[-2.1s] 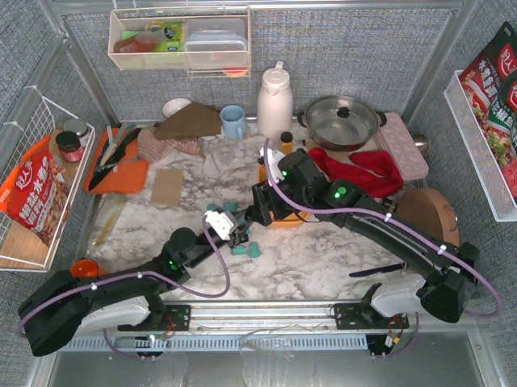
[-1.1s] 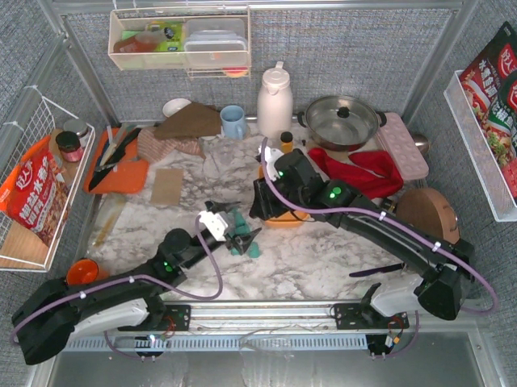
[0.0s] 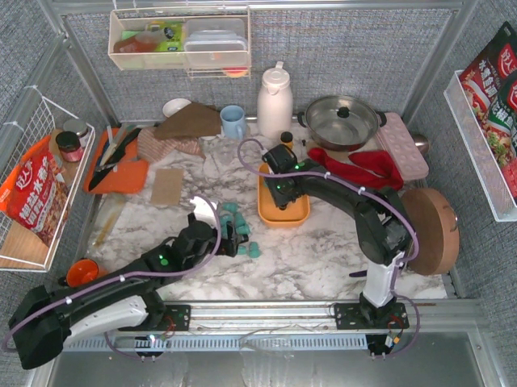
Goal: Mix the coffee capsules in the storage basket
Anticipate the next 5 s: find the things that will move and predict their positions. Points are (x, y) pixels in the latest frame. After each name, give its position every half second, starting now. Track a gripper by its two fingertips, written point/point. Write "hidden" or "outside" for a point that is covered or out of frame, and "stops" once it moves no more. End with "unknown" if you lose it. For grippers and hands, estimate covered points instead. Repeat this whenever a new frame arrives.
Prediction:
black coffee capsule: (283, 206) (288, 209) hidden hidden hidden hidden hidden hidden hidden hidden (296, 212)
teal coffee capsule: (238, 250) (238, 250) hidden hidden hidden hidden (256, 227) (259, 223) hidden (262, 214) hidden
robot's left gripper: (216, 231)/(241, 236) (214, 235)/(240, 234) (223, 243)/(246, 238) (231, 245)/(250, 241) (231, 249)/(248, 246) (233, 248)/(247, 247) (249, 231)/(262, 237) (263, 215)/(272, 228) (266, 211)/(276, 225) (260, 205)/(276, 226) (238, 210)/(261, 231)
robot's right gripper: (277, 202)/(286, 198) (275, 201)/(289, 195) (281, 204)/(297, 196) (288, 213)/(304, 206) (290, 215)/(306, 208) (290, 216)/(306, 208) (286, 214)/(301, 205) (269, 220)/(282, 211) (259, 223)/(271, 215) (260, 220)/(262, 218) (270, 203)/(276, 200)

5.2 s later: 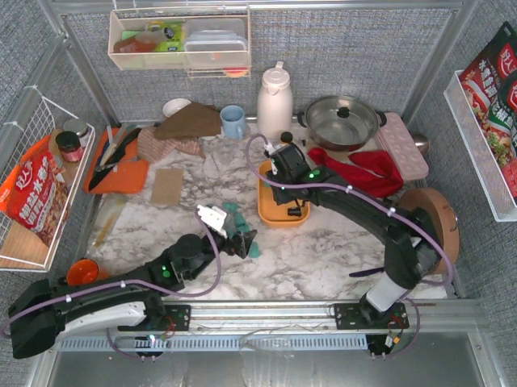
teal coffee capsule: (254, 250) (254, 250) (254, 250) (254, 250) hidden hidden (265, 223) (265, 223) (264, 225) (263, 223) (274, 214)
robot's left gripper: (232, 215)/(257, 230) (222, 229)/(248, 233) (241, 233)/(264, 235) (250, 241)/(268, 243) (247, 250)/(260, 250) (253, 241)/(264, 241) (261, 222)/(271, 228) (267, 218)/(275, 227) (268, 217)/(276, 227) (267, 215)/(275, 225) (250, 208)/(272, 233)
robot's right gripper: (275, 197)/(282, 194) (274, 206)/(288, 200) (279, 201)/(299, 193) (297, 207)/(318, 200) (299, 211)/(320, 204) (298, 213)/(318, 205) (286, 219)/(304, 210) (270, 224)/(286, 215) (265, 224)/(279, 217) (265, 222)/(269, 220) (267, 217)/(273, 214)

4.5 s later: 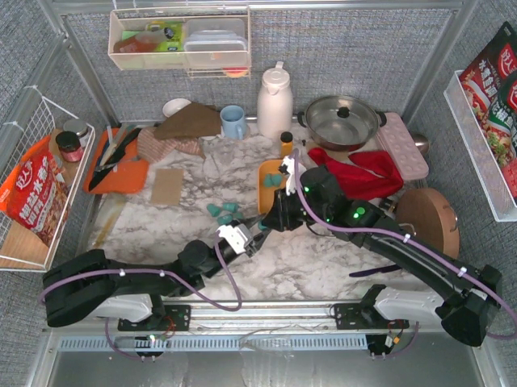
teal coffee capsule: (263, 223) (274, 214) hidden hidden (282, 218) stops
teal coffee capsule: hidden (226, 231) (226, 231) hidden hidden hidden hidden hidden hidden hidden (258, 226)
robot's left gripper: (267, 215)/(275, 225) (249, 208)/(271, 233) (214, 211)/(242, 219) (206, 225)/(235, 227) (213, 234)/(240, 229) (216, 231)/(233, 224) (213, 235)/(229, 223) (215, 240)/(229, 227) (218, 236)/(224, 231) (235, 220)/(245, 218) (258, 219)/(264, 229)
robot's right gripper: (265, 222)/(269, 219) (268, 216)/(274, 213) (282, 197)/(289, 194) (278, 205)/(296, 199) (287, 200)/(307, 194) (303, 209)/(323, 202) (303, 213)/(323, 205) (303, 217)/(323, 209) (304, 218)/(323, 210) (299, 218)/(318, 210) (286, 215)/(304, 205)

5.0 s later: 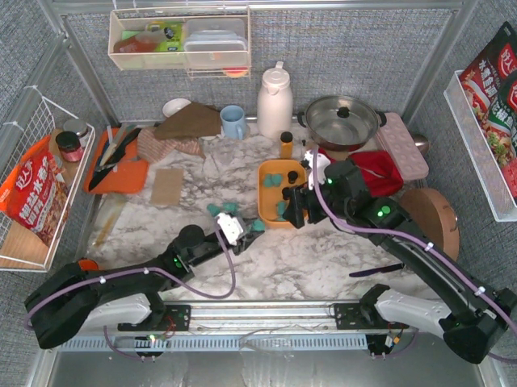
teal coffee capsule: (258, 226) (266, 228) (265, 228) hidden hidden hidden hidden (286, 208) stops
robot's left gripper: (259, 221)/(265, 230) (268, 222)/(273, 233) (270, 219)/(274, 230) (270, 218)/(274, 229) (262, 207)/(276, 236) (232, 202)/(256, 221) (214, 219)/(240, 223) (221, 230)/(244, 231) (233, 234)/(253, 232) (230, 240)/(250, 238) (233, 236)/(247, 234)
robot's right gripper: (284, 216)/(301, 206) (269, 223)/(284, 214) (263, 227)/(278, 219) (261, 226)/(270, 222) (262, 224)/(270, 220) (279, 205)/(289, 201) (279, 203)/(296, 197) (286, 197)/(306, 190) (298, 206)/(319, 199) (300, 213)/(320, 206) (300, 213)/(320, 206)

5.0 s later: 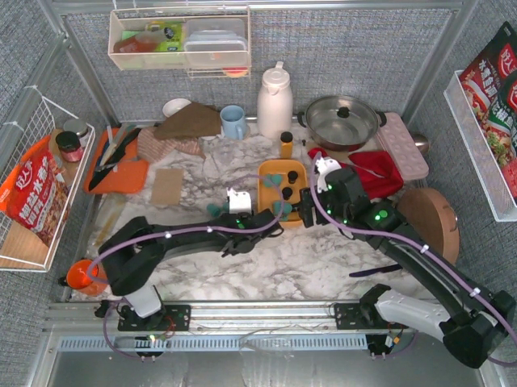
black coffee capsule: hidden (250, 229) (254, 227) (259, 222) (263, 217) (267, 212) hidden hidden (292, 202) stops
robot's left gripper: (233, 236)/(247, 233) (240, 223)/(253, 227) (252, 222)/(262, 234) (260, 225)/(268, 239) (259, 222)/(268, 237) (239, 214)/(260, 235) (203, 218)/(229, 217) (204, 224)/(232, 221) (222, 226)/(250, 222) (230, 234)/(254, 230) (235, 232)/(248, 230)
robot's right gripper: (300, 213)/(320, 206) (296, 211)/(316, 203) (267, 228)/(284, 218) (254, 236)/(268, 228) (258, 231)/(261, 230) (265, 215)/(271, 212) (286, 199)/(293, 197) (279, 201)/(301, 195) (307, 187)/(336, 189) (318, 195)/(347, 197) (317, 200)/(342, 199)

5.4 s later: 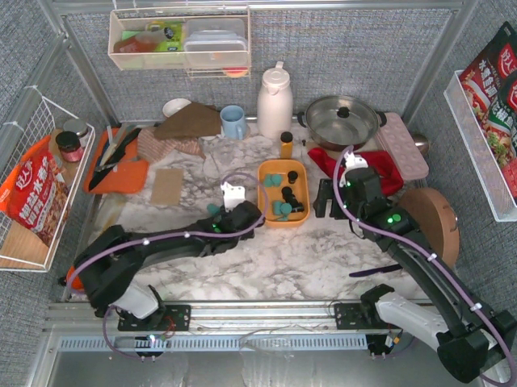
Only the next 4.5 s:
teal coffee capsule: hidden (253, 225) (248, 229) hidden hidden hidden hidden (283, 205) hidden (280, 195)
robot's left gripper: (238, 226)/(251, 225) (245, 223)/(257, 229) (245, 223)/(254, 234) (246, 224)/(254, 237) (244, 225)/(252, 237) (227, 214)/(248, 235) (189, 217)/(216, 213) (194, 225)/(221, 221) (204, 220)/(230, 219) (212, 214)/(232, 204)
robot's right gripper: (314, 204)/(339, 202) (291, 214)/(313, 208) (260, 229)/(277, 221) (241, 234)/(255, 227) (240, 231)/(245, 229) (245, 219)/(251, 217) (280, 195)/(286, 193) (277, 197)/(295, 191) (283, 200)/(306, 192) (292, 206)/(315, 199)

